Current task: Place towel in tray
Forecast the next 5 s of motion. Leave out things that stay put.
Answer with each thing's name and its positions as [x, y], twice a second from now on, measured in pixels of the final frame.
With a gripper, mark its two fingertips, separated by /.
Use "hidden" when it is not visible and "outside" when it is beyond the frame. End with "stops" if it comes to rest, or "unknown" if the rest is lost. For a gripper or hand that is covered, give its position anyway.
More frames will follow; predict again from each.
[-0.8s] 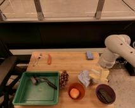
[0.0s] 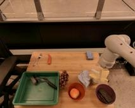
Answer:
light blue-gray towel: [85, 78] [85, 78] [85, 78] [85, 78] [85, 78] [85, 78] [85, 78] [85, 78] [85, 78] [86, 77] [86, 74]
robot's right gripper: [101, 81]/[96, 67] [101, 81]/[96, 67] [101, 81]/[96, 67] [101, 82]/[96, 67] [95, 81]/[90, 67] [90, 79]/[85, 66] [86, 79]/[82, 66] [84, 79]/[81, 68] [84, 80]/[82, 71] [87, 74]/[86, 72] [88, 70]/[88, 69]

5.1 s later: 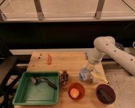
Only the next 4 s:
light blue-gray towel: [86, 74] [77, 71] [63, 71] [56, 73] [56, 73] [50, 76] [43, 80] [37, 87] [36, 91]
robot's right gripper: [87, 69]/[87, 68] [79, 67]/[79, 66] [64, 66]/[64, 65] [57, 68]/[57, 67] [57, 68]/[57, 67] [55, 69]/[55, 68] [44, 76]/[43, 73] [42, 87]/[35, 76] [41, 93]/[33, 79]

